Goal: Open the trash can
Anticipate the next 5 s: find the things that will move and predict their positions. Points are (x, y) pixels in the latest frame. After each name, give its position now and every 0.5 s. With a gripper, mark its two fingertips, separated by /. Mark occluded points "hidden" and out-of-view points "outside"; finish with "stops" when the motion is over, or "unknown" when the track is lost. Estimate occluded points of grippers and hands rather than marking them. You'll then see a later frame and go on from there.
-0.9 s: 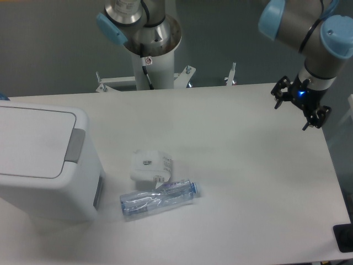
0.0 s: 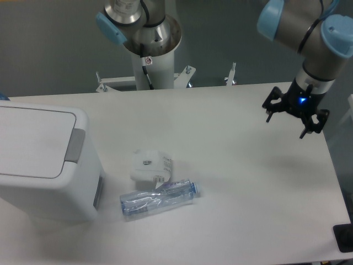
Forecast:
gripper: (303, 135)/(271, 121) (283, 154)/(248, 144) (257, 176)/(218, 168) (199, 169)/(157, 161) (164, 166)/(122, 159) (127, 156)/(85, 149) (124, 155)/(82, 148) (125, 154)/(83, 147) (128, 152)/(86, 147) (120, 157)/(78, 151) (120, 156)/(78, 151)

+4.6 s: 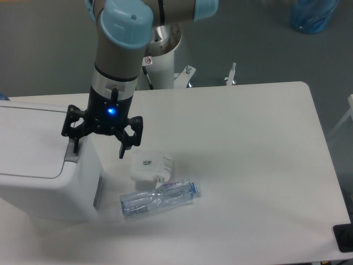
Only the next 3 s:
gripper: (119, 156)/(77, 151) (120, 156)/(78, 150) (120, 156)/(78, 150) (122, 156)/(80, 151) (123, 155)/(81, 150) (189, 152)/(147, 149) (263, 160)/(225, 154)

